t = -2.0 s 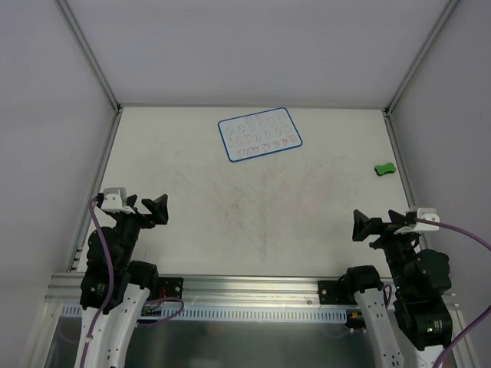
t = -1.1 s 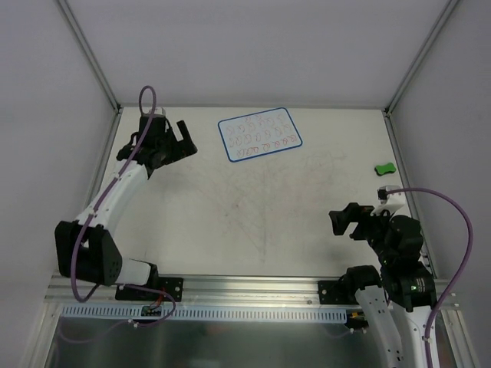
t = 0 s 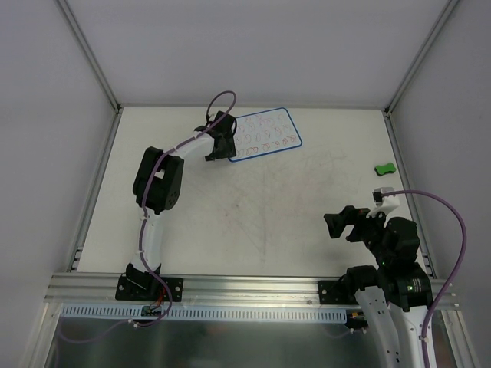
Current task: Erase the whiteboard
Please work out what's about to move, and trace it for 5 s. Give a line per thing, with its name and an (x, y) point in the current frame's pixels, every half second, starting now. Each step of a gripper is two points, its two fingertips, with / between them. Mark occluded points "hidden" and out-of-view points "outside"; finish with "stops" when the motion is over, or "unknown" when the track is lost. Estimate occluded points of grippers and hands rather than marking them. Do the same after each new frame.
blue-framed whiteboard: (260, 134) (255, 139) (247, 165) (248, 189) (248, 197) stops
green eraser: (385, 169) (385, 169) (385, 169) hidden hidden (385, 169) (385, 169) (385, 169) (379, 167) (322, 171) (270, 190)
robot's left gripper: (216, 159)/(230, 156) (222, 165)/(226, 164) (221, 204)/(223, 203) (209, 230)/(228, 230) (199, 214)/(225, 215) (173, 202)/(201, 204) (170, 209)/(197, 210) (168, 208)/(195, 209) stops
robot's right gripper: (326, 215)/(350, 213) (327, 215)/(351, 213) (327, 213)/(351, 213) (345, 191)/(371, 203) (376, 164)/(396, 181) (384, 166)/(395, 179) (383, 161)/(393, 172) (380, 164)/(385, 172) (375, 164)/(379, 169) (291, 160)/(298, 161) (265, 190)/(272, 190)

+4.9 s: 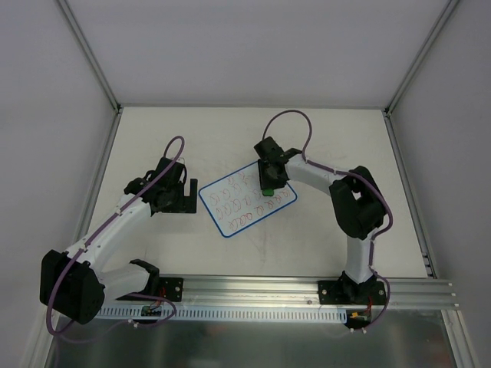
blue-framed whiteboard: (248, 197) (262, 213) (273, 227) (275, 229) (276, 229) (277, 228) (278, 228) (279, 228) (282, 227) stops
green eraser: (268, 187) (284, 204) (296, 219) (298, 222) (287, 222) (248, 224) (242, 228) (243, 228) (266, 222) (267, 215) (261, 210)
robot's left gripper: (165, 208)/(193, 208) (168, 209)/(196, 209) (201, 208)/(219, 208) (217, 218)/(228, 219) (225, 220)/(226, 220) stops
robot's right gripper: (265, 188)/(271, 187) (278, 203)/(284, 203) (293, 222)/(300, 221) (294, 223)/(301, 222) (285, 222)/(292, 221) (243, 227)/(249, 224) (237, 231)/(244, 229) (239, 229)/(246, 229) (264, 223)/(270, 224) (271, 217)/(277, 218) (251, 213)/(258, 213)

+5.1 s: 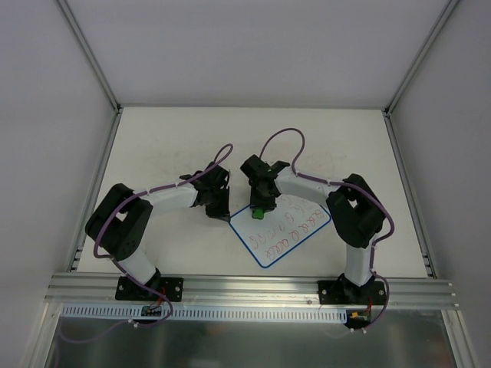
blue-framed whiteboard: (280, 224) (279, 223) (278, 222) (277, 222) (276, 221) (276, 219) stops
green eraser: (259, 209) (276, 199) (253, 203) (264, 191) (257, 194) (252, 192) (258, 184) (254, 185) (247, 189) (251, 200) (253, 216)
robot's right gripper: (256, 210)/(263, 210) (281, 197)/(287, 198) (245, 205)/(251, 205) (264, 190)/(270, 191) (261, 190)/(267, 191) (246, 195)/(252, 195) (258, 184)/(263, 184) (256, 183)/(261, 183) (243, 191)/(247, 190) (254, 204)/(259, 203) (253, 220)/(258, 217)

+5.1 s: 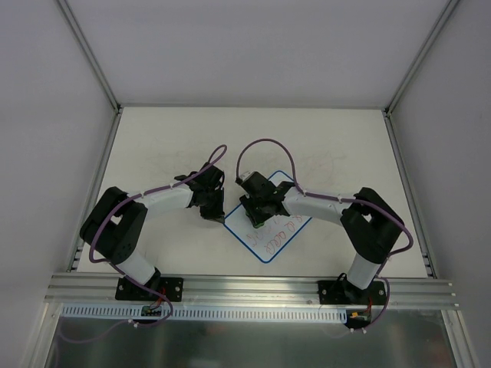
robot's right gripper: (253, 220)/(258, 217) (253, 224)/(266, 215) (248, 223)/(260, 215) (253, 226)/(263, 220) (254, 225)/(261, 221) (240, 231)/(247, 225) (251, 230)/(258, 225) (241, 233)/(248, 227) (247, 227)/(254, 223) (243, 228)/(250, 224) (238, 233)/(245, 228)

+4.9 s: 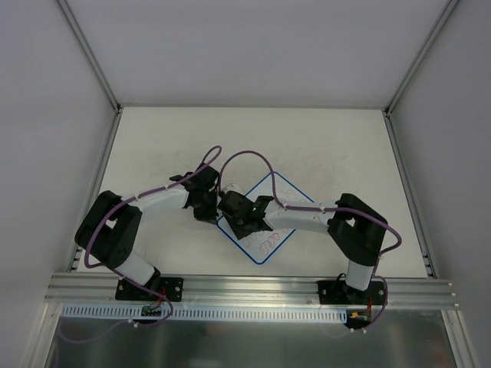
blue-framed whiteboard: (267, 218) (272, 212) (287, 208) (277, 211) (274, 213) (269, 214) (260, 216) stops
green eraser: hidden hidden hidden hidden (259, 211) (259, 212) (259, 212) (259, 212) (259, 215) stops
robot's left gripper: (217, 222)/(217, 222) (215, 224)/(215, 224) (213, 220)/(224, 218) (227, 211)/(238, 210) (230, 211)/(234, 211) (225, 225)/(226, 225) (222, 221)/(229, 221) (230, 211)/(237, 212) (232, 211)/(233, 211) (229, 215)/(230, 215) (230, 216)/(230, 216)
robot's right gripper: (238, 233)/(245, 228) (252, 220)/(260, 218) (271, 214)/(279, 214) (261, 218)/(269, 217) (257, 221)/(265, 220) (254, 223)/(262, 222) (258, 221)/(266, 220) (258, 221)/(266, 220) (258, 224)/(267, 223) (252, 218)/(266, 215) (255, 219)/(261, 218)

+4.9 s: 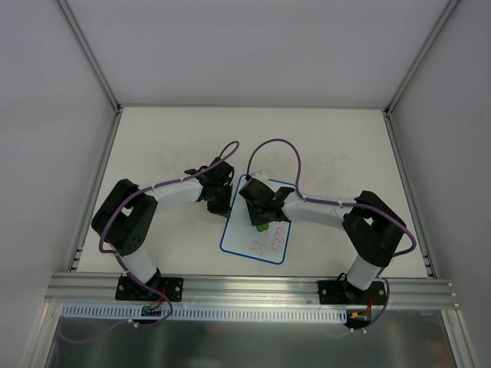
green eraser: (260, 222) (256, 203) (249, 186) (257, 186) (273, 192) (265, 199) (262, 204) (281, 203) (270, 203) (274, 202) (272, 207)
robot's right gripper: (254, 219)/(262, 217) (256, 208)/(261, 207) (244, 181)/(249, 181) (247, 182)/(252, 182) (273, 189)/(278, 190) (254, 200)/(259, 199) (265, 201)/(270, 201) (282, 200)/(287, 201) (261, 196)/(266, 197) (286, 201)/(291, 202) (285, 206)/(290, 207)

